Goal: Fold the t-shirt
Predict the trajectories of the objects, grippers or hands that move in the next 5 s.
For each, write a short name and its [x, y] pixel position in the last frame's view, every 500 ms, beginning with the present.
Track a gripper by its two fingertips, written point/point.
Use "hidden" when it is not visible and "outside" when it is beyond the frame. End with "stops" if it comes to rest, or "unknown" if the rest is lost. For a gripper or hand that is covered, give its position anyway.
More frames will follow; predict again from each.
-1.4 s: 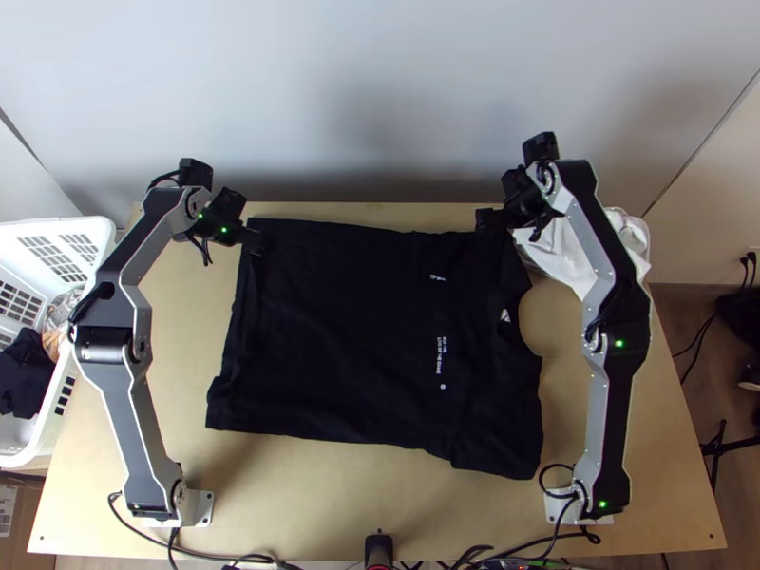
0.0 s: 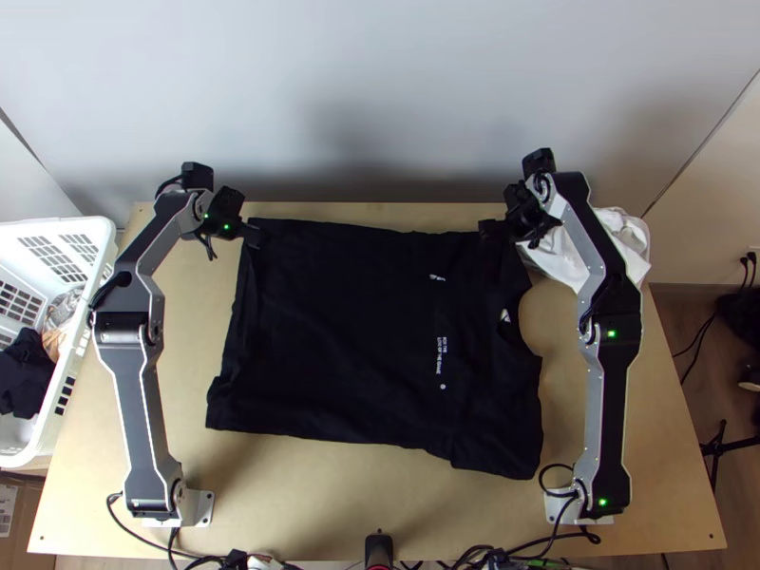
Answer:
black t-shirt: [380, 341] [380, 341] [380, 341] [380, 341] [380, 341] [380, 339] [380, 341] [379, 348] [378, 352] [377, 353] [377, 360]
robot's left gripper: [245, 232]/[271, 242] [248, 232]/[274, 241] [247, 227]/[273, 237] [254, 230]/[273, 238] [268, 238]/[268, 238] [263, 220]/[263, 220] [263, 235]/[263, 235] [256, 268]/[256, 268] [256, 256]/[256, 256] [251, 255]/[251, 255] [241, 276]/[241, 276]
robot's right gripper: [475, 242]/[508, 240] [476, 240]/[509, 239] [480, 235]/[514, 235] [474, 245]/[501, 244] [482, 246]/[483, 246] [489, 239]/[490, 239] [498, 256]/[499, 255] [509, 278]/[511, 278] [512, 277]/[513, 277] [511, 285]/[512, 285] [521, 294]/[523, 294]

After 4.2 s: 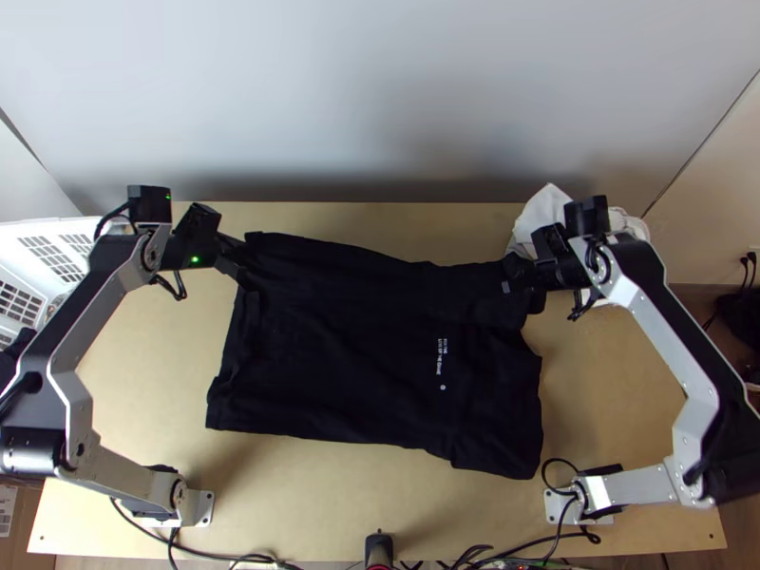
black t-shirt: [378, 350] [376, 355] [378, 363] [379, 371] [380, 379] [376, 381] [371, 379] stops
robot's left gripper: [255, 251]/[255, 251] [248, 262]/[248, 262] [240, 289]/[240, 289] [256, 331]/[256, 331] [260, 361]/[260, 361] [256, 382]/[256, 382] [236, 368]/[249, 391] [223, 373]/[237, 397] [191, 398]/[213, 419] [182, 413]/[207, 433] [207, 421]/[209, 424]
robot's right gripper: [511, 278]/[512, 278] [514, 291]/[515, 291] [526, 296]/[527, 296] [517, 316]/[519, 316] [507, 347]/[508, 346] [514, 363]/[515, 362] [509, 367]/[544, 355] [515, 381]/[555, 373] [513, 415]/[553, 405] [510, 434]/[548, 423] [494, 447]/[533, 444]

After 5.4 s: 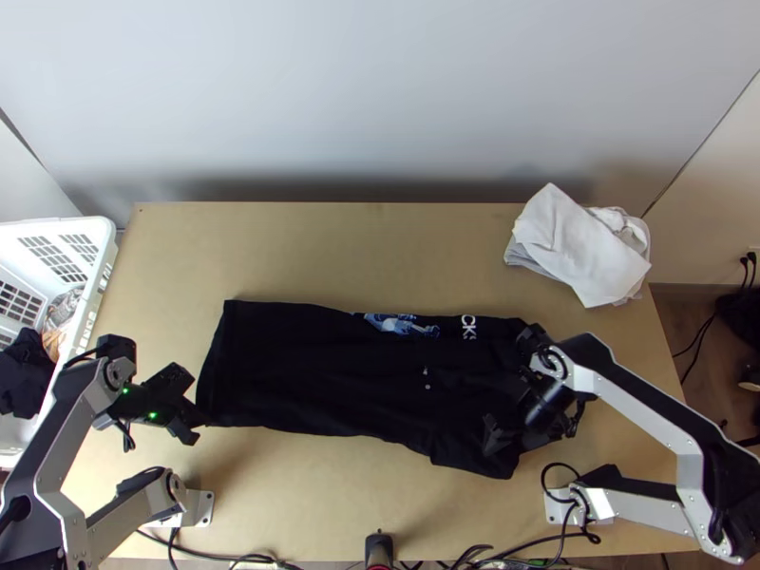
black t-shirt: [366, 378] [367, 376] [367, 364] [369, 353] [370, 346] [370, 347] [371, 346] [374, 339] [375, 332] [376, 334] [379, 338]
robot's left gripper: [210, 423]/[210, 423] [208, 419]/[208, 419] [213, 387]/[213, 387] [208, 356]/[208, 356] [200, 343]/[200, 343] [199, 347]/[199, 347] [200, 344]/[200, 344] [222, 297]/[222, 297] [234, 286]/[234, 286] [235, 299]/[235, 299] [238, 324]/[238, 324]
robot's right gripper: [479, 455]/[516, 453] [498, 437]/[499, 436] [501, 382]/[501, 382] [516, 348]/[516, 348] [529, 330]/[529, 330] [531, 335]/[531, 335] [530, 334]/[530, 334] [528, 318]/[528, 318] [525, 318]/[526, 318] [525, 322]/[525, 322] [508, 324]/[543, 319]

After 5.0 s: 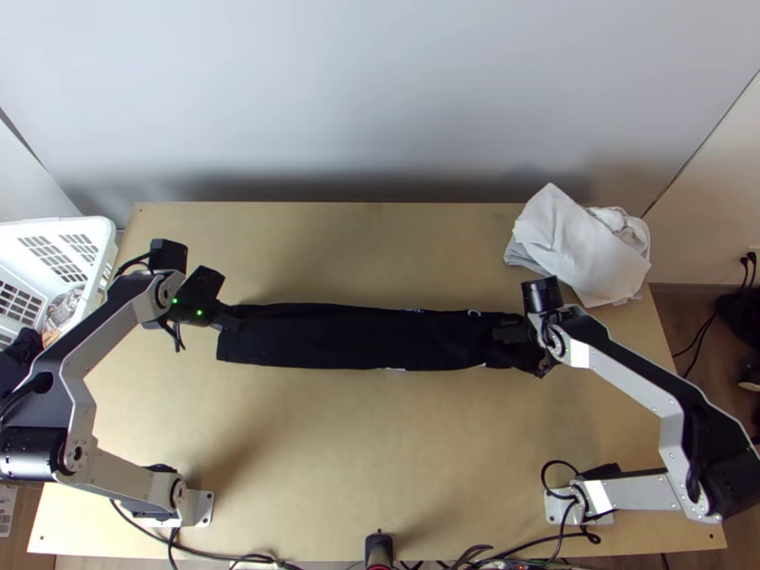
robot's left gripper: [238, 323]/[238, 323] [237, 327]/[237, 327] [237, 324]/[237, 324] [235, 322]/[235, 322] [236, 322]/[236, 322] [228, 310]/[241, 316] [251, 298]/[278, 319] [210, 317]/[241, 330] [210, 333]/[235, 333] [221, 332]/[242, 330] [238, 328]/[253, 326]
robot's right gripper: [509, 325]/[541, 320] [494, 330]/[535, 329] [448, 378]/[486, 379] [442, 336]/[478, 327] [454, 301]/[492, 287] [460, 299]/[500, 285] [441, 315]/[477, 302] [380, 313]/[416, 304] [347, 319]/[382, 314] [349, 322]/[383, 321] [353, 329]/[386, 329]

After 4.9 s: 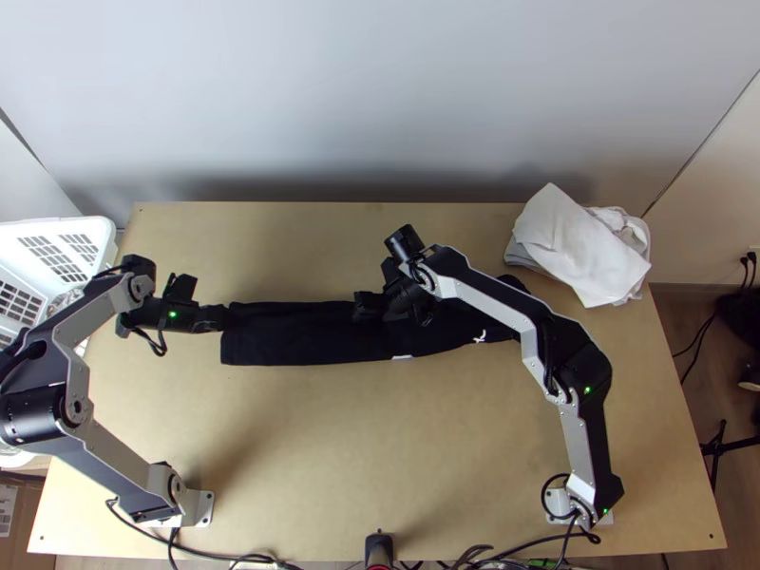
black t-shirt: [380, 328] [380, 328] [381, 327] [384, 325] [386, 321] [388, 316] [395, 310] [401, 304] [419, 303] [444, 303] [453, 307]
robot's left gripper: [234, 329]/[251, 326] [230, 331]/[249, 330] [222, 339]/[242, 340] [243, 326]/[249, 326] [241, 313]/[241, 313] [243, 283]/[243, 283] [263, 262]/[263, 262] [276, 260]/[276, 260] [335, 253]/[335, 253] [420, 248]/[420, 248] [481, 268]/[481, 268]
robot's right gripper: [353, 329]/[386, 328] [356, 327]/[390, 327] [359, 326]/[393, 326] [362, 325]/[395, 326] [363, 322]/[397, 323] [363, 320]/[396, 322] [367, 312]/[400, 314] [376, 279]/[410, 283] [427, 254]/[459, 264] [471, 262]/[501, 277] [525, 262]/[557, 278]

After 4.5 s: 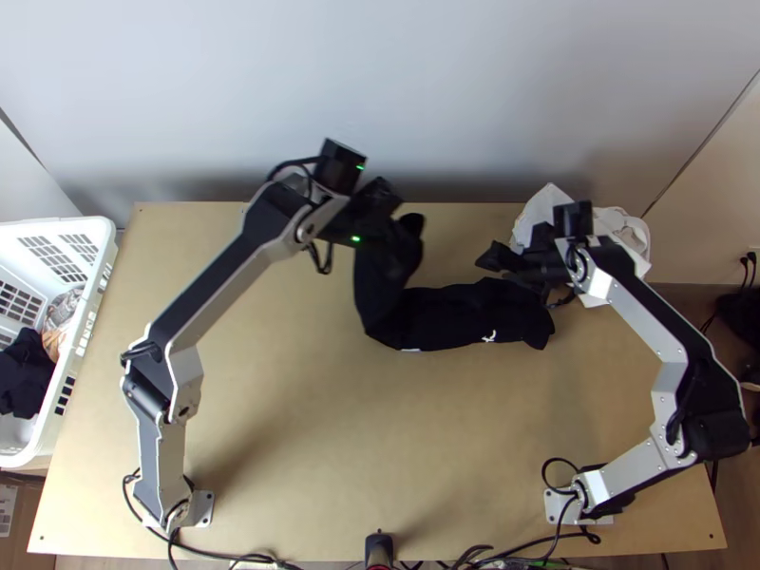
black t-shirt: [444, 303] [453, 307] [463, 312] [470, 316] stops
robot's left gripper: [420, 248]/[420, 248] [481, 268]/[481, 268] [509, 298]/[509, 298] [510, 303]/[510, 303] [497, 280]/[514, 311] [469, 240]/[492, 265] [399, 259]/[419, 287] [374, 293]/[391, 324] [372, 299]/[389, 330] [364, 297]/[382, 328] [360, 295]/[378, 327]
robot's right gripper: [471, 262]/[501, 277] [525, 262]/[557, 278] [574, 272]/[612, 287] [580, 286]/[619, 299] [572, 290]/[612, 302] [537, 298]/[575, 306] [476, 279]/[510, 285] [434, 269]/[465, 279] [430, 280]/[460, 294] [478, 277]/[506, 291] [491, 251]/[524, 261]

